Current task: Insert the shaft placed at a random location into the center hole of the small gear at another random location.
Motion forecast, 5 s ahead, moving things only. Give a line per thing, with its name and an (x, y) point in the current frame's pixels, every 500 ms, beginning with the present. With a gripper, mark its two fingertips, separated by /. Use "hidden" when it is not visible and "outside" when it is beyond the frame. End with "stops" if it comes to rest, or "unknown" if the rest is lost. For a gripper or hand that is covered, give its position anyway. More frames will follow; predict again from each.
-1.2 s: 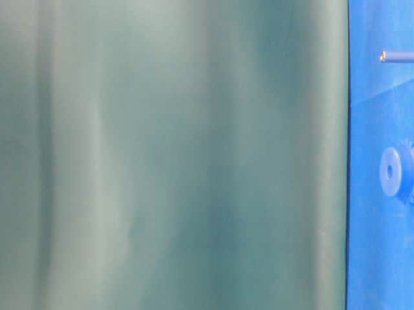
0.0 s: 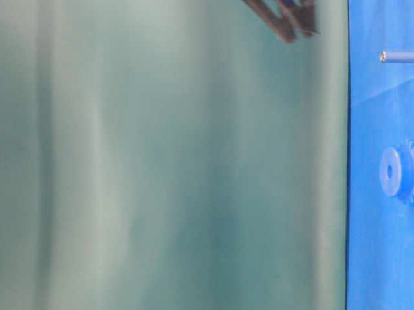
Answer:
light blue shaft with brass tip: (404, 57) (404, 56) (404, 56) (396, 56) (358, 61) (340, 74) (340, 131) (345, 166) (354, 170) (361, 174) (332, 176)
black robot gripper: (310, 36)/(291, 41) (338, 46)/(323, 49) (365, 56)/(356, 56) (378, 65)/(374, 63) (338, 69)/(334, 66) (320, 81)/(317, 78) (321, 140)/(318, 135) (327, 175)/(325, 169) (335, 180)/(333, 173) (341, 184)/(340, 177) (313, 185)/(311, 179)

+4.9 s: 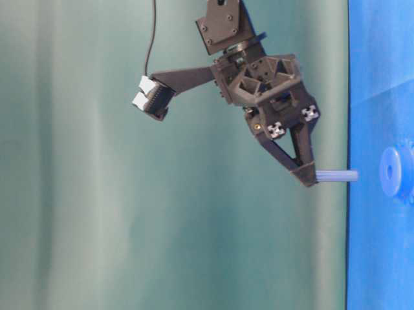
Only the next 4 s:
light blue shaft with brass tip: (331, 176) (334, 177) (369, 174) (384, 174) (401, 173) (404, 172) stops
black robot gripper: (312, 185)/(310, 178) (315, 186)/(313, 180) (350, 185)/(348, 178) (366, 185)/(364, 178) (383, 184)/(381, 177) (387, 183)/(385, 176) (373, 184)/(370, 176) (349, 186)/(345, 174) (325, 188)/(320, 173)

